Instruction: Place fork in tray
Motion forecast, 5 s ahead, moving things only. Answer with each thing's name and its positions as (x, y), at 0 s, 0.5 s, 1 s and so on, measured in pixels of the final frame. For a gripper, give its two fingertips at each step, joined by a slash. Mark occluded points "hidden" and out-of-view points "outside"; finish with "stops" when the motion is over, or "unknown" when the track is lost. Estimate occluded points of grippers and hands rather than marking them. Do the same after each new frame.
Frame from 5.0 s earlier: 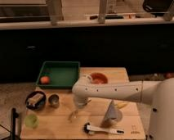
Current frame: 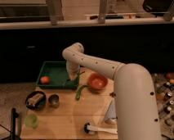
metal fork: (74, 78) (74, 78) (74, 77) (74, 77) (74, 77) (74, 76) (74, 76) (74, 75) stops
robot's right gripper: (72, 80)/(71, 80) (71, 80)/(70, 79) (70, 80)/(70, 79) (70, 80)/(69, 79) (70, 79)/(69, 78) (69, 79)/(69, 78) (69, 78)/(69, 77) (69, 78)/(69, 77) (70, 77)/(69, 76) stops

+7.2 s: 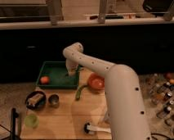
metal fork: (73, 73) (70, 73) (66, 73) (63, 73) (62, 73) (63, 72) (63, 72) (64, 76) (65, 79) stops
robot's right gripper: (70, 76)/(70, 75) (68, 75)/(67, 74) (64, 75)/(64, 74) (61, 75)/(61, 74) (61, 74)/(61, 74) (62, 76)/(60, 72) (64, 79)/(59, 68) (65, 80)/(59, 67) (66, 80)/(59, 67) stops

